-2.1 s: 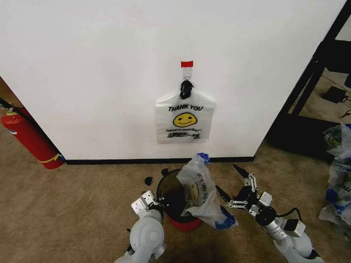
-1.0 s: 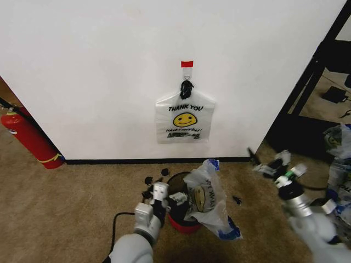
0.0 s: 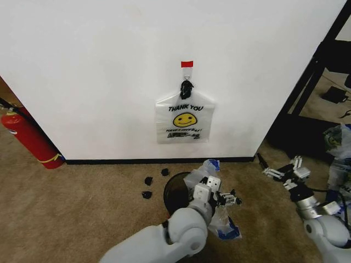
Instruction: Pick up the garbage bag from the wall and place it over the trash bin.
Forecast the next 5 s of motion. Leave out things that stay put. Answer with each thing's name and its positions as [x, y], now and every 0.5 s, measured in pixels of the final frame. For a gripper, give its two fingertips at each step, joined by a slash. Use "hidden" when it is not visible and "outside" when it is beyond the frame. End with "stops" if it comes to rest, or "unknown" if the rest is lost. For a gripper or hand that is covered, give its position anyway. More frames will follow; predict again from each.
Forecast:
translucent smiley plastic bag with blue handles: [208, 201] [208, 201] [208, 201] [208, 199] [206, 197] [203, 195] [201, 195] [202, 194] [203, 195] [202, 194] [200, 193]
robot's left gripper: [209, 184]/[229, 191] [209, 191]/[217, 194] [211, 195]/[211, 195] [205, 190]/[205, 190] [196, 190]/[196, 190] [187, 189]/[187, 189] [180, 188]/[180, 188] [183, 190]/[183, 190] [187, 190]/[188, 190] [185, 188]/[185, 188] [181, 188]/[181, 188]
robot's right gripper: [280, 148]/[259, 157] [276, 151]/[256, 161] [262, 164]/[245, 172] [238, 177]/[225, 185] [231, 180]/[218, 188] [230, 180]/[217, 188] [229, 180]/[216, 188] [233, 179]/[219, 185] [224, 181]/[211, 187] [219, 184]/[205, 187] [218, 186]/[203, 188]

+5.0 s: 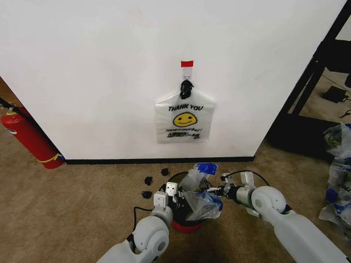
translucent smiley plastic bag with blue handles: [200, 193] [202, 193] [202, 195] [203, 192] [201, 182] [198, 173] [201, 172] [201, 174] [199, 185] [200, 187] [200, 188]
red trash bin with black rim: [189, 202] [189, 202] [189, 202] [191, 197] [196, 185] [202, 175] [205, 173] [206, 175] [201, 185] stops
robot's left gripper: [181, 188]/[181, 188] [183, 188]/[183, 188] [184, 191]/[184, 191] [184, 186]/[184, 186] [172, 174]/[172, 174] [161, 170]/[161, 170] [165, 170]/[169, 171] [165, 158]/[180, 170] [178, 172]/[188, 192] [182, 176]/[187, 187] [186, 182]/[187, 184]
robot's right gripper: [218, 186]/[203, 188] [215, 189]/[205, 191] [207, 190]/[205, 190] [210, 184]/[210, 184] [216, 167]/[215, 167] [222, 159]/[221, 159] [222, 158]/[222, 158] [222, 160]/[222, 160] [214, 164]/[214, 164] stops

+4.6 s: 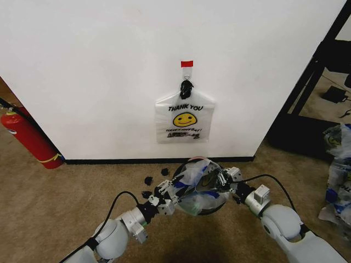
translucent smiley plastic bag with blue handles: [200, 187] [200, 188] [200, 189] [200, 190] [201, 197] [203, 200] [206, 198] [206, 193] [202, 182] [197, 174] [193, 169]
red trash bin with black rim: [201, 186] [201, 187] [201, 187] [201, 187] [202, 198] [202, 200] [202, 198] [200, 193] [200, 184] [197, 176] [192, 171]
robot's left gripper: [183, 177]/[186, 185] [188, 183]/[188, 183] [186, 176]/[186, 177] [185, 176]/[186, 176] [178, 169]/[178, 169] [176, 171]/[176, 171] [170, 175]/[170, 175] [173, 174]/[173, 174] [157, 167]/[165, 173] [140, 157]/[162, 161] [183, 188]/[204, 188]
robot's right gripper: [212, 164]/[212, 164] [212, 164]/[212, 164] [213, 166]/[213, 166] [213, 165]/[213, 166] [211, 173]/[211, 173] [212, 175]/[212, 176] [215, 175]/[215, 175] [215, 168]/[215, 168] [216, 164]/[216, 164] [219, 163]/[218, 163] [215, 161]/[215, 161]

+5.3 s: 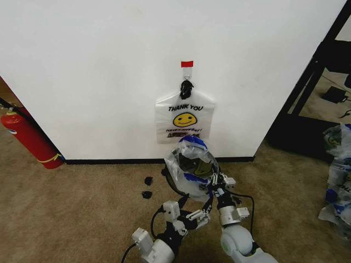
translucent smiley plastic bag with blue handles: [192, 168] [187, 168] [182, 168] [180, 168] [178, 169] [181, 168] [188, 164] [192, 160] [196, 157] [201, 155] [201, 158]
red trash bin with black rim: [191, 169] [187, 169] [183, 169] [182, 169] [180, 169] [182, 168] [187, 165] [190, 159] [195, 157] [201, 156] [201, 160]
robot's left gripper: [190, 195]/[211, 197] [188, 188]/[209, 191] [189, 188]/[208, 190] [189, 187]/[205, 188] [190, 186]/[195, 186] [197, 188]/[198, 188] [189, 192]/[189, 192] [187, 191]/[187, 191] [176, 184]/[176, 184] [174, 182]/[174, 182] [172, 182]/[172, 182]
robot's right gripper: [214, 162]/[214, 162] [208, 163]/[208, 163] [205, 161]/[205, 161] [202, 163]/[202, 163] [201, 163]/[201, 163] [203, 160]/[203, 160] [210, 156]/[210, 156] [213, 151]/[213, 151] [215, 150]/[215, 150] [225, 150]/[224, 149] [223, 151]/[223, 151]

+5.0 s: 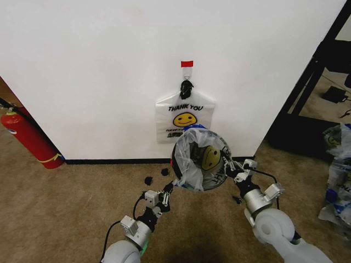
translucent smiley plastic bag with blue handles: [201, 158] [208, 163] [205, 162] [203, 161] [202, 161] [201, 162] [202, 166] [202, 169] [203, 170] [206, 169] [202, 174]
red trash bin with black rim: [201, 160] [209, 164] [206, 164] [203, 163] [202, 163] [201, 163] [205, 167] [206, 171] [208, 172] [210, 170] [206, 176]
robot's left gripper: [172, 182]/[172, 182] [172, 183]/[172, 183] [181, 187]/[188, 191] [182, 187]/[197, 195] [184, 186]/[194, 191] [187, 189]/[187, 189] [180, 187]/[180, 187] [177, 188]/[177, 188] [175, 188]/[178, 190] [166, 183]/[180, 190] [167, 171]/[188, 184]
robot's right gripper: [223, 151]/[223, 151] [230, 153]/[230, 153] [228, 150]/[228, 150] [224, 150]/[224, 150] [223, 151]/[223, 151] [223, 151]/[223, 151] [227, 154]/[226, 154] [225, 157]/[225, 157] [228, 156]/[228, 156] [231, 155]/[231, 155] [224, 160]/[223, 160]

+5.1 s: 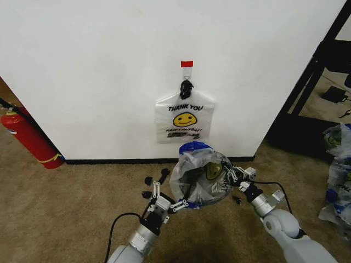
translucent smiley plastic bag with blue handles: [201, 175] [199, 176] [200, 177] [201, 178] [202, 180] [205, 180] [206, 179] [204, 189] [202, 197] stops
red trash bin with black rim: [205, 178] [203, 179] [203, 179] [203, 179] [205, 180] [207, 180] [209, 179] [206, 187] [203, 193] [203, 192] [200, 195]
robot's left gripper: [170, 173]/[189, 185] [172, 176]/[179, 180] [173, 177]/[173, 177] [172, 177]/[172, 177] [173, 177]/[174, 178] [170, 172]/[183, 181] [174, 173]/[192, 196] [163, 167]/[181, 174] [171, 175]/[187, 176] [177, 174]/[184, 175] [178, 169]/[178, 169]
robot's right gripper: [223, 159]/[223, 159] [220, 159]/[220, 159] [220, 158]/[220, 158] [223, 160]/[223, 160] [226, 160]/[226, 160] [226, 162]/[226, 162] [229, 162]/[229, 162] [221, 169]/[221, 169] [221, 170]/[221, 170] [221, 170]/[221, 170] [217, 173]/[217, 173]

